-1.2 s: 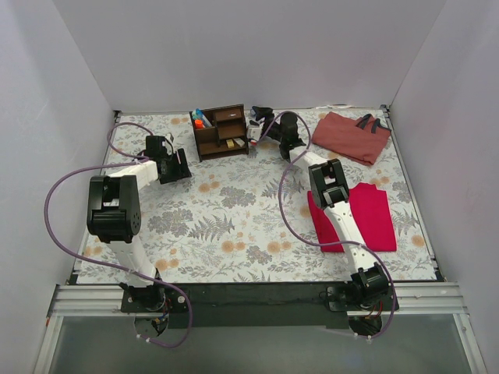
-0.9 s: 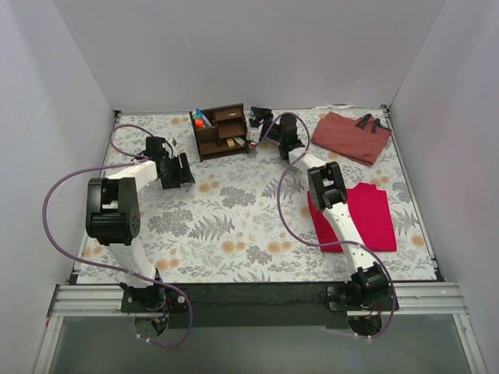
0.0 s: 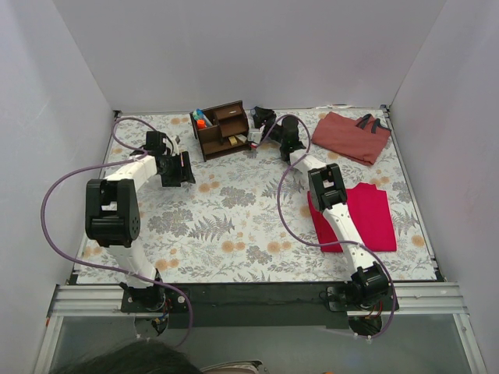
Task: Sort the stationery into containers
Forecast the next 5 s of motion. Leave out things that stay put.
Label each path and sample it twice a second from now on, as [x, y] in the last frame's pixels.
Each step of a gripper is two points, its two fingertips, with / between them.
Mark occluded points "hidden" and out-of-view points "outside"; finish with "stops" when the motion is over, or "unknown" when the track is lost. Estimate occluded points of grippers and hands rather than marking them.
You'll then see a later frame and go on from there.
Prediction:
brown wooden organizer with markers: [221, 130] [221, 130] [222, 130] [223, 130] [222, 130] [222, 122] [222, 114] [227, 112] [234, 109] [237, 108] [238, 108]
small yellow eraser: [232, 140] [233, 140] [233, 140] [233, 140] [230, 141] [221, 157] [221, 162] stops
long whitish eraser: [242, 138] [242, 138] [242, 138] [242, 138] [240, 139] [236, 157] stops
blue and grey glue stick: [255, 111] [255, 111] [255, 111] [255, 111] [255, 111] [255, 111] [255, 111] [257, 111] [262, 111] stops
robot's left gripper: [181, 185]/[195, 182] [181, 186]/[195, 183] [186, 163]/[200, 161] [197, 143]/[211, 142] [197, 141]/[202, 140] [198, 127]/[200, 127] [198, 120]/[201, 120] [201, 115]/[204, 115] [209, 112]/[212, 112] [213, 112]/[215, 112] [213, 112]/[216, 112]
robot's right gripper: [254, 117]/[256, 109] [260, 118]/[262, 107] [270, 126]/[276, 112] [275, 109]/[285, 99] [276, 114]/[287, 107] [280, 119]/[289, 116] [280, 116]/[288, 114] [277, 106]/[286, 104] [275, 108]/[283, 107] [274, 104]/[284, 104] [304, 104]/[316, 106]

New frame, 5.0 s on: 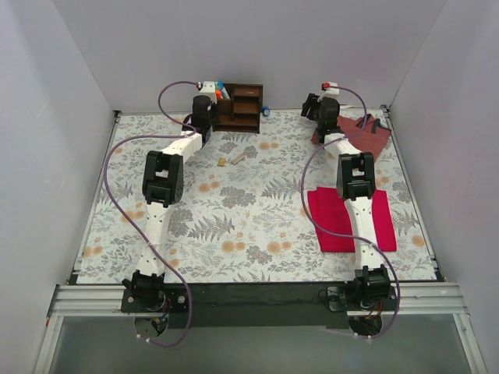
brown wooden organizer with markers: [238, 108] [250, 110] [273, 124] [236, 125] [229, 128] stops
blue and grey glue stick: [266, 111] [281, 111] hidden [286, 109] stops
robot's left gripper: [214, 112]/[217, 112] [228, 111]/[230, 112] [247, 120]/[249, 120] [210, 126]/[213, 126] [202, 132]/[205, 132] [200, 134]/[207, 133] [189, 136]/[211, 134] [167, 165]/[190, 165] [164, 186]/[186, 187] [164, 191]/[186, 192] [167, 195]/[189, 197]
robot's right gripper: [304, 105]/[317, 106] [296, 111]/[308, 112] [295, 104]/[307, 104] [300, 101]/[313, 101] [296, 113]/[308, 113] [295, 114]/[308, 113] [299, 124]/[320, 119] [332, 155]/[357, 151] [343, 180]/[369, 175] [341, 184]/[367, 179] [341, 192]/[367, 186]

